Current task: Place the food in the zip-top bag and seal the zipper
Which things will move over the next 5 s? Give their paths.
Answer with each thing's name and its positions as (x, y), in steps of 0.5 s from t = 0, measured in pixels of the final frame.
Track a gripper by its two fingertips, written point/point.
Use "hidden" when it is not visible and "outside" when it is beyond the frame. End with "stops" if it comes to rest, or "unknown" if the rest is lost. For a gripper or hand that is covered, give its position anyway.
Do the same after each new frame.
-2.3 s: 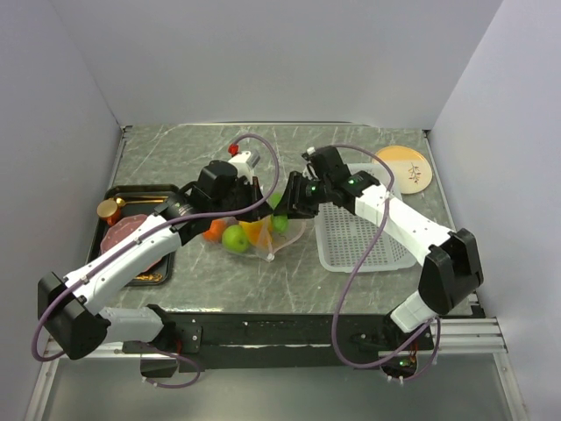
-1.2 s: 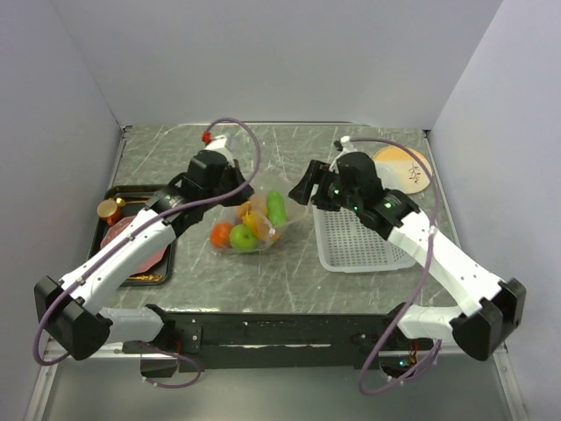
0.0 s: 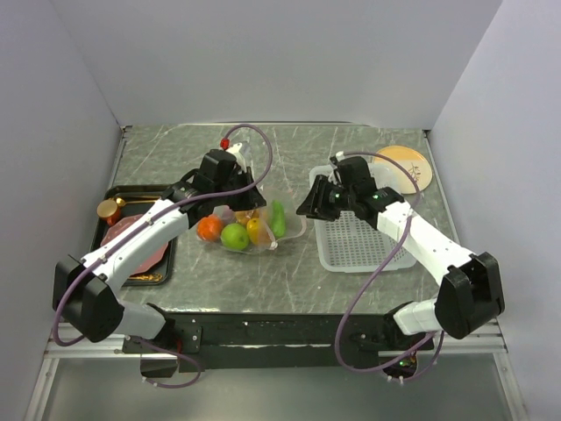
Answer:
robot's left gripper: (265, 203)/(265, 203) (264, 205)/(264, 205) (264, 205)/(264, 205) (274, 215)/(275, 215) (253, 217)/(271, 217) (254, 256)/(266, 248) (270, 264)/(278, 252) (270, 262)/(275, 249) (271, 255)/(273, 242) (273, 256)/(275, 243) (278, 257)/(277, 245)
robot's right gripper: (297, 211)/(306, 214) (289, 198)/(301, 200) (288, 202)/(299, 203) (290, 203)/(290, 203) (294, 198)/(294, 198) (295, 190)/(295, 190) (296, 189)/(296, 189) (298, 189)/(298, 189) (299, 189)/(299, 189) (299, 193)/(299, 193) (298, 194)/(298, 194)

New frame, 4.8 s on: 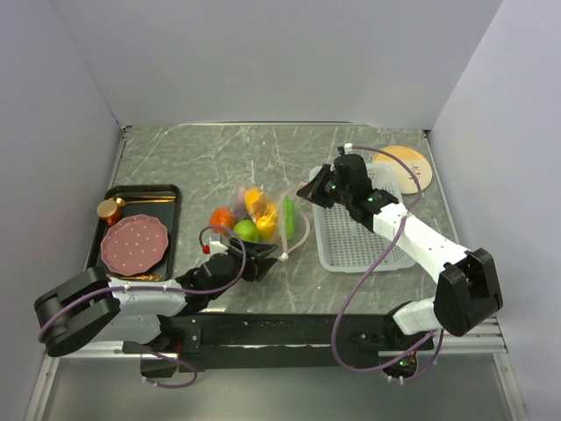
robot's left gripper: (275, 258)/(276, 245) (283, 254)/(282, 251) (267, 241)/(267, 241) (256, 237)/(256, 237) (263, 237)/(263, 237) (267, 238)/(267, 238) (267, 238)/(267, 238) (268, 239)/(269, 238) (269, 241)/(271, 238) (270, 242)/(273, 235) (272, 236)/(272, 236)
robot's right gripper: (299, 192)/(299, 192) (299, 195)/(299, 195) (294, 194)/(302, 197) (308, 199)/(319, 205) (280, 236)/(287, 241) (273, 246)/(278, 253) (273, 248)/(275, 251) (274, 250)/(274, 250) (275, 247)/(275, 247) stops

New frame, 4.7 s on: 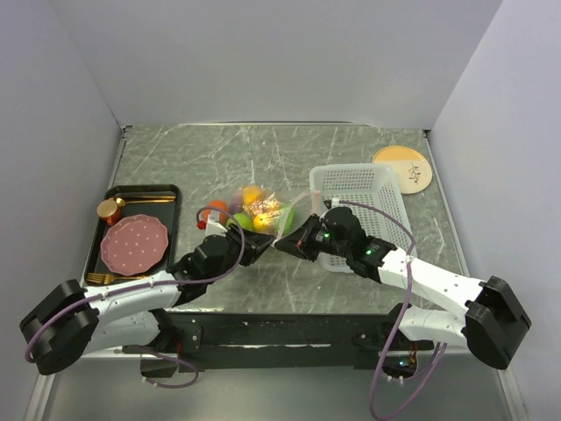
robot's left gripper: (271, 240)/(273, 235) (272, 236)/(272, 236) (270, 237)/(270, 237) (271, 237)/(271, 237) (272, 238)/(272, 238) (266, 238)/(266, 238) (261, 243)/(261, 243) (259, 242)/(259, 242) (255, 243)/(255, 243) (253, 242)/(253, 242) (244, 243)/(244, 243)
robot's right gripper: (276, 244)/(276, 244) (276, 244)/(277, 246) (275, 244)/(277, 247) (274, 245)/(276, 248) (275, 246)/(275, 247) (280, 240)/(280, 240) (284, 240)/(284, 240) (289, 236)/(289, 236) (294, 232)/(294, 232) (300, 227)/(300, 227) (301, 224)/(301, 224)

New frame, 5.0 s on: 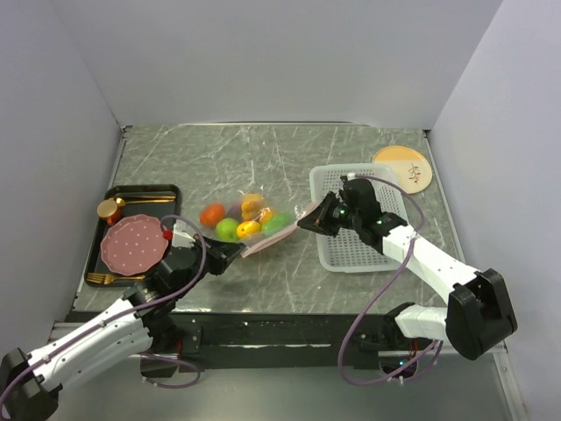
clear zip-top bag of toy food: (253, 221) (250, 221) (250, 222) (249, 221) (250, 224) (250, 227) (247, 232) (249, 234) stops
robot's left gripper: (242, 243)/(242, 243) (230, 244)/(230, 244) (228, 244)/(228, 244) (228, 244)/(228, 244) (227, 245)/(227, 244) (223, 244)/(233, 232) (237, 227)/(251, 218) (253, 233)/(264, 228) (271, 243)/(275, 242) (278, 253)/(279, 253) (280, 260)/(282, 259)
robot's right gripper: (300, 223)/(300, 223) (304, 218)/(304, 218) (310, 215)/(310, 215) (310, 213)/(310, 213) (308, 211)/(308, 211) (307, 209)/(307, 209) (295, 219)/(295, 219) (294, 217)/(307, 220) (299, 212)/(307, 215) (301, 214)/(309, 217) (303, 224)/(311, 227)

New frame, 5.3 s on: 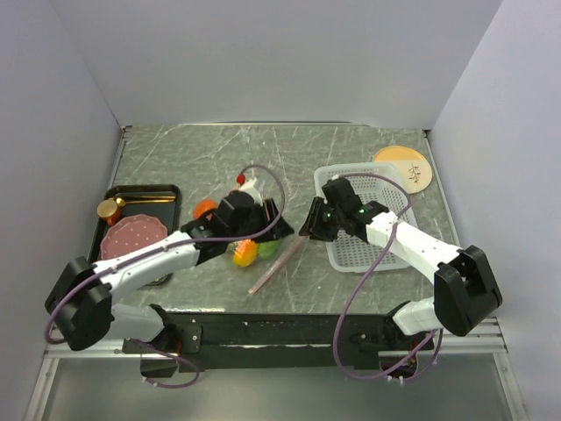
robot's left gripper: (280, 233)/(292, 231) (280, 207)/(295, 207) (287, 215)/(297, 221) (291, 221)/(297, 226) (296, 227)/(296, 227) (291, 224)/(291, 224) (289, 214)/(289, 214) (289, 215)/(289, 215) (289, 213)/(289, 213) stops
robot's right gripper: (300, 233)/(309, 236) (301, 233)/(310, 237) (311, 229)/(320, 234) (312, 230)/(323, 235) (311, 232)/(322, 237) (307, 231)/(316, 235) (298, 219)/(306, 222) (302, 209)/(310, 213) (296, 210)/(301, 213) (297, 211)/(302, 212) (300, 209)/(305, 210)

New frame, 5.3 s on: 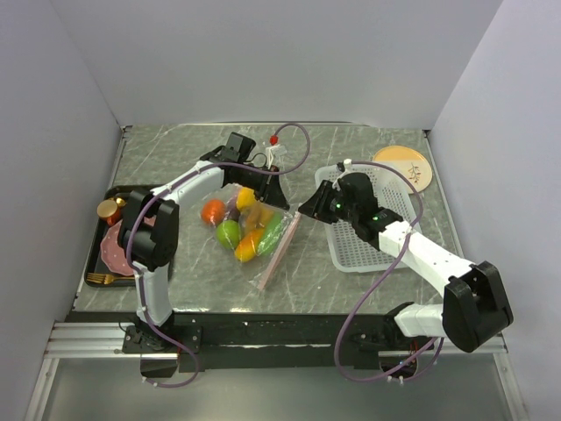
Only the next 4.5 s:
clear zip-top bag of toy food: (252, 231) (253, 231) (253, 231) (255, 231) (258, 232) (260, 233) (261, 233) (265, 233) (265, 231) (264, 228)
robot's left gripper: (289, 209)/(289, 209) (289, 208)/(289, 208) (290, 204)/(293, 206) (296, 210)/(297, 211) (298, 205)/(300, 208) (298, 208)/(299, 211) (301, 212)/(301, 215) (302, 216)/(302, 216) (302, 209)/(302, 209) (301, 204)/(301, 204)

